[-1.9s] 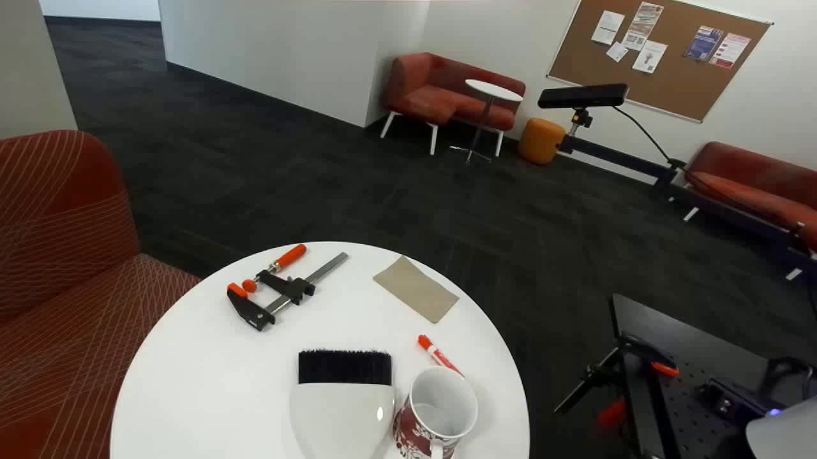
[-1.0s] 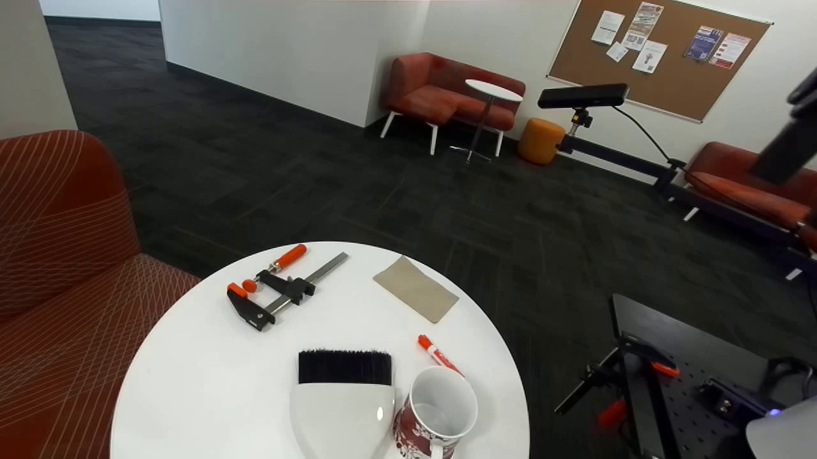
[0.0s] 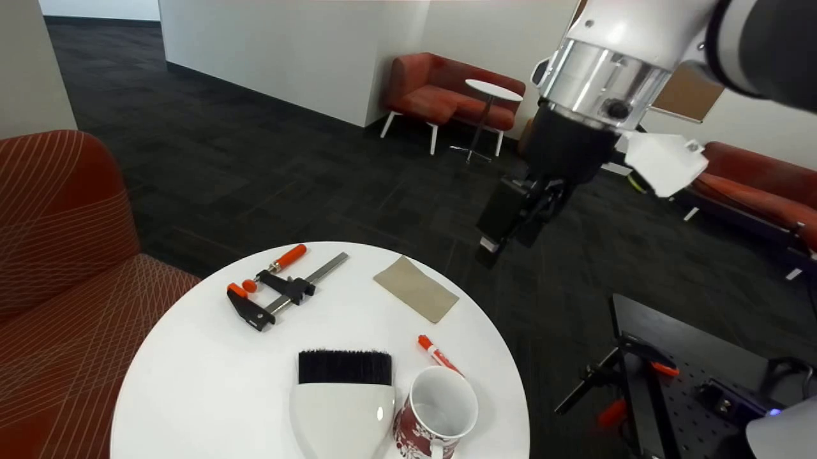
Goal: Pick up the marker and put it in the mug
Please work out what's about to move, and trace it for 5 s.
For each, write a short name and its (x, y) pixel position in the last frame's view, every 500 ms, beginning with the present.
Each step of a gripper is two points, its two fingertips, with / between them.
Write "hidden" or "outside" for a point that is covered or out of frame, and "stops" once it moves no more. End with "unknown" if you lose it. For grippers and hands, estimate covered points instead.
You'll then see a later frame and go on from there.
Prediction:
red and white marker: (444, 361) (444, 361) (444, 361) (444, 361) (444, 361) (444, 361) (444, 361) (444, 359) (443, 352) (442, 346) (460, 310)
gripper: (519, 243)/(482, 262) (509, 276)/(470, 297) (509, 277)/(470, 298) (496, 286)/(456, 304) (476, 308)/(437, 329) (463, 320)/(425, 340) (456, 331)/(418, 350) (446, 341)/(421, 353) (432, 343)/(424, 347) (427, 327)/(419, 331) (446, 278)/(439, 282)

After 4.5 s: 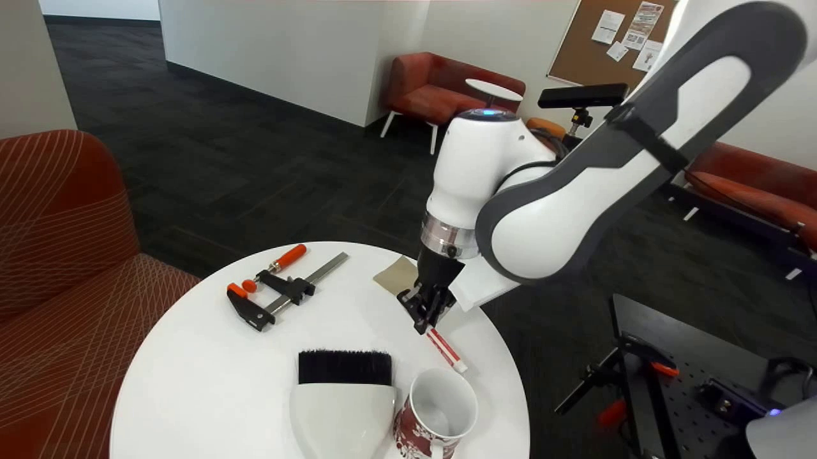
red and white marker: (442, 346) (461, 307) (481, 269) (499, 233) (495, 241) (479, 257) (485, 271) (493, 286) (501, 299) (499, 305) (485, 327)
gripper: (428, 325)/(420, 329) (448, 274)/(440, 278) (460, 225)/(453, 230) (470, 219)/(465, 225) (465, 229)/(462, 235) (449, 250)/(451, 256) (433, 261)/(439, 266) (442, 278)/(454, 282) (486, 299)/(504, 302) (485, 301)/(504, 304) (477, 327)/(496, 331)

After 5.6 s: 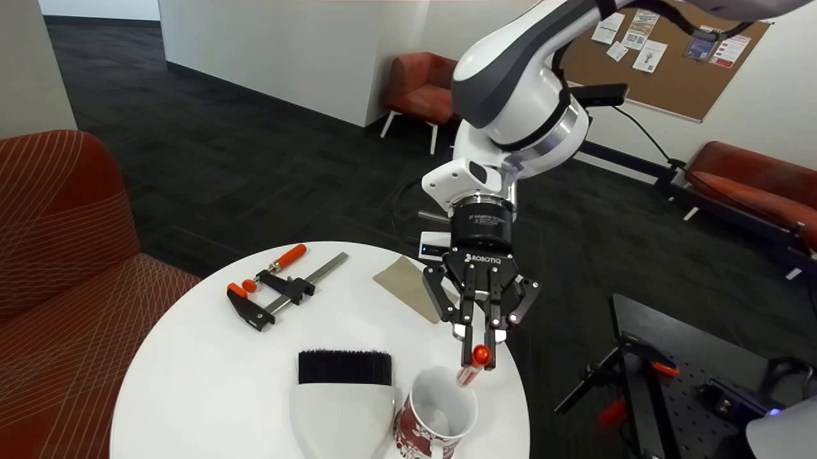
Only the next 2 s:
red and white marker: (472, 366) (457, 385) (446, 396) (435, 407) (425, 416)
gripper: (468, 366)/(485, 369) (450, 385)/(467, 387) (442, 402)/(463, 404) (418, 377)/(482, 385) (425, 327)/(508, 343)

